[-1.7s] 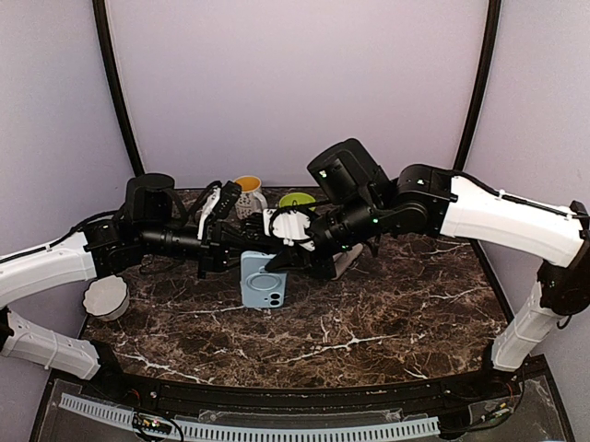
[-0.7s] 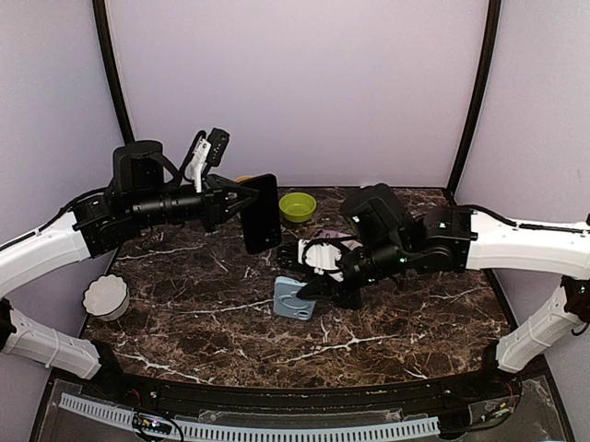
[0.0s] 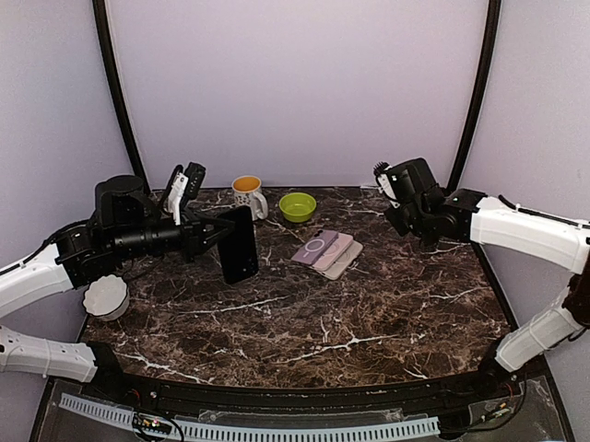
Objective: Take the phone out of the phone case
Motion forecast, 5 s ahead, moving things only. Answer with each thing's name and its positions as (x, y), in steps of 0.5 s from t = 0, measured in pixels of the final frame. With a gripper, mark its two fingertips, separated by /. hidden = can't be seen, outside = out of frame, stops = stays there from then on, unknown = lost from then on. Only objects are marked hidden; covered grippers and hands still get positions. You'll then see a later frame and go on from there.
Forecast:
black phone: (237, 245) (235, 253) (235, 257) (224, 245) (195, 238) (175, 246) (168, 256) stops
robot's left gripper: (231, 224)/(233, 225) (229, 233)/(231, 235) (227, 236)/(228, 237) (228, 231)/(231, 232) (200, 219)/(203, 220) (171, 230)/(174, 231) (173, 238)/(184, 241) (180, 239)/(198, 240) (220, 251)/(237, 251) (253, 250)/(276, 251) (276, 247)/(299, 250)
robot's right gripper: (403, 202)/(406, 200) (417, 218)/(420, 216) (394, 236)/(405, 228) (382, 220)/(406, 208) (383, 225)/(414, 216) (386, 233)/(419, 226) (386, 241)/(419, 233) (378, 240)/(415, 239) (338, 225)/(370, 235) (323, 214)/(351, 228) (319, 218)/(344, 231)

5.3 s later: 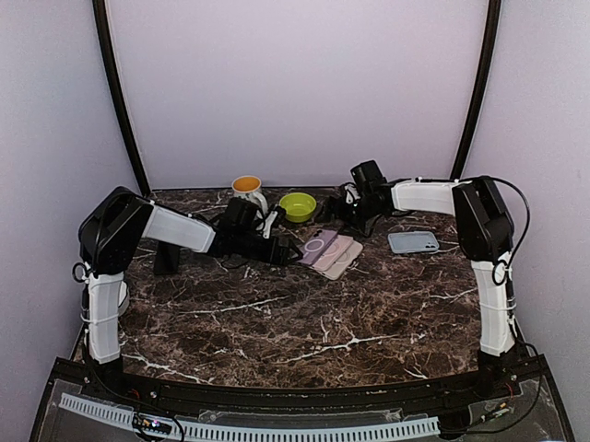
purple phone: (315, 247) (306, 250) (300, 250) (298, 250) (297, 250) (290, 257) (280, 267) (277, 280) (275, 292) (273, 296) (273, 300)
clear phone case with white ring: (315, 247) (306, 250) (300, 250) (298, 250) (297, 250) (290, 257) (280, 267) (277, 280) (275, 292) (273, 296) (273, 300)
robot's left gripper: (280, 253)/(301, 256) (286, 256)/(304, 259) (279, 258)/(303, 267) (274, 259)/(302, 271) (274, 257)/(300, 268) (273, 258)/(298, 267) (258, 281)/(282, 288) (248, 300)/(278, 312) (255, 290)/(287, 303) (256, 294)/(281, 305) (256, 302)/(280, 315)
robot's right gripper: (316, 221)/(339, 232) (302, 232)/(322, 243) (294, 248)/(316, 255) (316, 233)/(344, 236) (331, 238)/(361, 240) (342, 235)/(372, 237) (351, 239)/(381, 241) (359, 246)/(389, 249) (362, 245)/(393, 248) (362, 247)/(393, 250) (366, 245)/(396, 245)

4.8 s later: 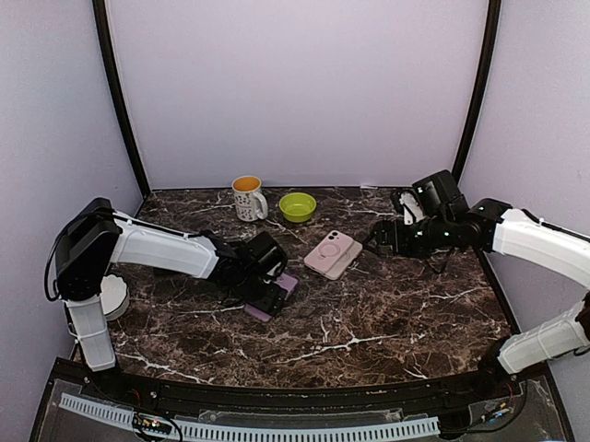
purple phone: (272, 296) (274, 306) (277, 316) (278, 324) (280, 326) (281, 331) (279, 334) (283, 334) (295, 311) (303, 267) (303, 258)
clear phone case with white ring: (272, 296) (274, 306) (277, 316) (278, 324) (280, 326) (281, 331) (279, 334) (283, 334) (295, 310) (303, 266) (303, 257)
robot's left gripper: (256, 295)/(281, 308) (258, 304)/(281, 315) (260, 317)/(277, 324) (264, 326)/(277, 331) (267, 330)/(277, 333) (269, 334)/(277, 338) (271, 336)/(277, 340) (268, 328)/(275, 337) (243, 269)/(260, 292) (213, 247)/(233, 277) (206, 245)/(222, 280)
robot's right gripper: (364, 245)/(395, 248) (369, 243)/(393, 232) (350, 310)/(354, 260) (335, 341)/(327, 296) (323, 329)/(316, 293) (315, 328)/(310, 308) (311, 325)/(310, 320) (315, 329)/(314, 323) (325, 312)/(325, 307) (332, 271)/(334, 266) (329, 270)/(331, 266)

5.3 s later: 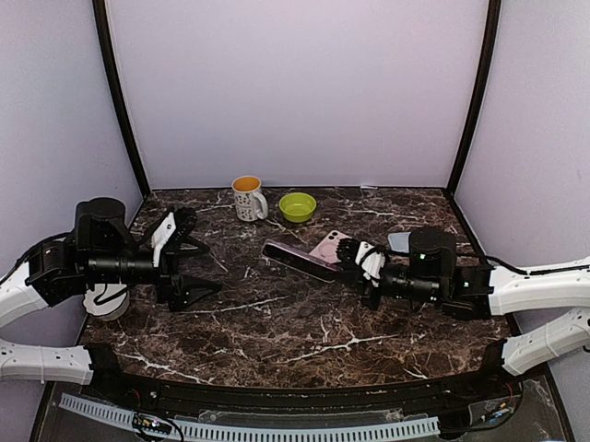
purple phone: (301, 262) (298, 293) (291, 302) (283, 306) (279, 308) (277, 310) (276, 314) (277, 320) (277, 324) (275, 322) (272, 319)
clear phone case with white ring: (301, 261) (298, 293) (291, 302) (283, 306) (279, 308) (277, 310) (276, 314) (277, 319) (277, 324) (275, 322) (272, 319)
robot's left gripper: (209, 250)/(220, 287) (216, 264)/(217, 307) (233, 283)/(226, 317) (241, 293)/(234, 320) (243, 301)/(236, 324) (247, 304)/(242, 321) (247, 308)/(243, 321) (249, 320)/(245, 331) (249, 327)/(244, 336) (242, 309)/(232, 335) (238, 312)/(231, 334)
robot's right gripper: (328, 273)/(330, 268) (329, 298)/(329, 292) (320, 304)/(320, 298) (313, 306)/(312, 300) (311, 306)/(310, 300) (310, 307)/(309, 301) (310, 308)/(309, 303) (313, 316)/(311, 311) (312, 319)/(311, 314) (309, 318)/(308, 312) (306, 318)/(305, 312)

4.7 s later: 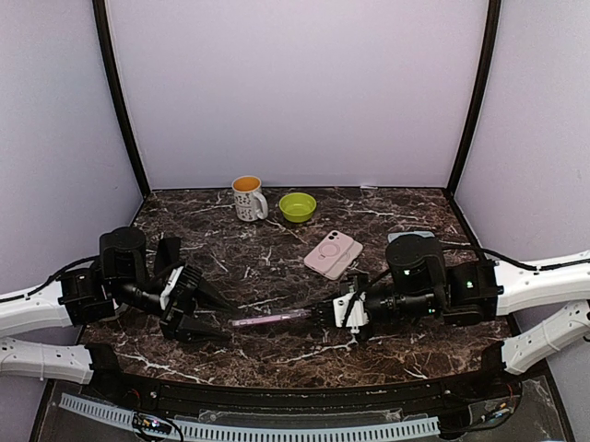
purple phone: (272, 320) (272, 319) (271, 319) (274, 321) (275, 323) (274, 326) (274, 331) (274, 331) (280, 313) (283, 305) (278, 312)
clear phone case with white ring: (272, 320) (272, 319) (271, 319) (274, 320) (275, 322) (274, 325) (274, 331) (274, 331) (279, 312) (281, 304) (276, 310)
robot's left gripper: (238, 312)/(230, 337) (238, 311)/(233, 329) (239, 317)/(236, 327) (240, 324)/(236, 333) (241, 328)/(237, 337) (239, 337)/(235, 346) (240, 325)/(230, 345) (238, 306)/(226, 335) (224, 294)/(216, 324) (223, 291)/(215, 319) (221, 296)/(210, 322)
robot's right gripper: (307, 315)/(307, 309) (305, 318)/(305, 312) (307, 318)/(306, 312) (307, 317)/(306, 311) (308, 319)/(307, 313) (306, 322)/(304, 318) (305, 325)/(303, 320) (307, 328)/(305, 324) (313, 314)/(313, 308) (318, 309)/(318, 302) (311, 319)/(311, 312)

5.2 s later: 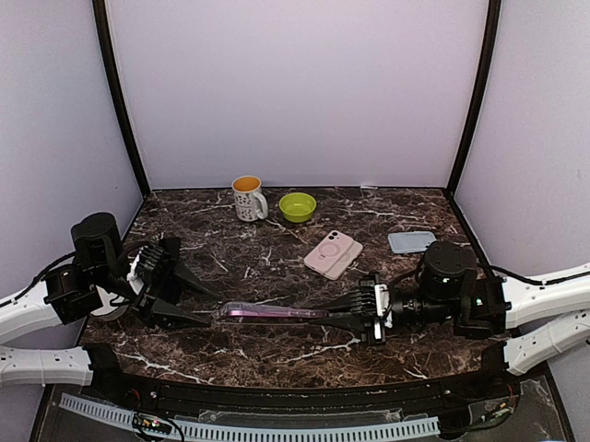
purple phone: (276, 314) (269, 312) (267, 311) (265, 315) (264, 320) (263, 327) (267, 342) (275, 337) (281, 300) (285, 263) (284, 260)
clear phone case with white ring: (274, 312) (267, 310) (265, 309) (263, 313) (261, 318) (259, 325) (259, 336) (269, 334) (277, 297) (283, 261) (283, 257)
robot's left gripper: (220, 297)/(209, 322) (221, 300)/(211, 322) (221, 303)/(212, 322) (220, 310)/(212, 324) (218, 319)/(209, 332) (216, 329)/(205, 341) (216, 337)/(204, 347) (219, 322)/(199, 348) (207, 303)/(196, 334) (209, 284)/(205, 313) (213, 279)/(211, 304)
robot's right gripper: (310, 320)/(309, 313) (305, 317)/(305, 310) (303, 317)/(302, 310) (301, 318)/(300, 311) (302, 322)/(300, 315) (299, 327)/(297, 320) (300, 338)/(297, 332) (305, 330)/(303, 324) (314, 304)/(314, 298) (310, 274)/(312, 269) (311, 276)/(312, 270)

